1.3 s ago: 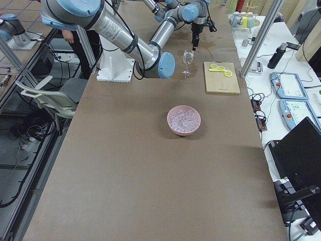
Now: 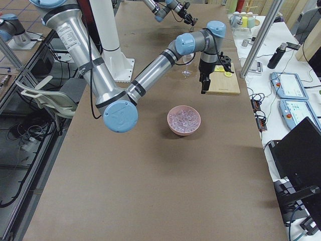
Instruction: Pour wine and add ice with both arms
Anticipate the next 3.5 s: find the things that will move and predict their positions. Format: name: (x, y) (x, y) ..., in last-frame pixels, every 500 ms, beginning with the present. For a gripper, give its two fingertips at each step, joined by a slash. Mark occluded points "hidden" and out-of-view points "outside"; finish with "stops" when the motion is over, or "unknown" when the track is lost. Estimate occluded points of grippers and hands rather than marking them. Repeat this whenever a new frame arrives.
robot's left gripper: (196, 23)/(195, 24) (196, 22)/(195, 24) (196, 22)/(194, 25) (196, 19)/(193, 23) (198, 11)/(196, 15) outside/(201, 3) outside outside
robot's right gripper: (201, 82)/(203, 93) (193, 107)/(194, 121) (178, 130)/(176, 146) (166, 145)/(163, 162) (165, 148)/(161, 165) stops

